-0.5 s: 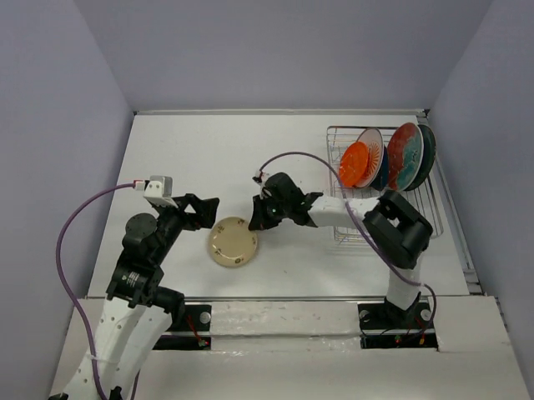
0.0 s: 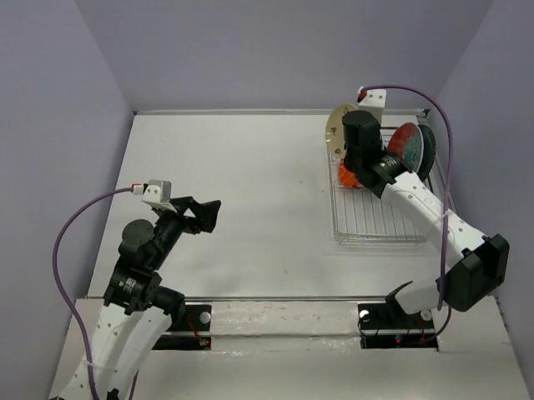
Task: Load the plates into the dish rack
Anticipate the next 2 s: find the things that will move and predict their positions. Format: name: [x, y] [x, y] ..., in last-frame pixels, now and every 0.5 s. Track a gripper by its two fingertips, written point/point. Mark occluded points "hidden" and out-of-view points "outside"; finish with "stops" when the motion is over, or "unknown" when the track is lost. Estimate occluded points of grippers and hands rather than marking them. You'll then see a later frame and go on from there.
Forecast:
cream patterned plate: [341, 131] hidden [345, 164] stops
robot's left gripper: [193, 197]/[219, 200] [193, 197]/[219, 201] [196, 197]/[222, 201] [198, 199]/[224, 202] [202, 185]/[228, 190]
robot's right gripper: [363, 130]/[363, 130] [377, 144]/[377, 144] [349, 156]/[366, 154] [322, 149]/[348, 145] [284, 203]/[296, 189]

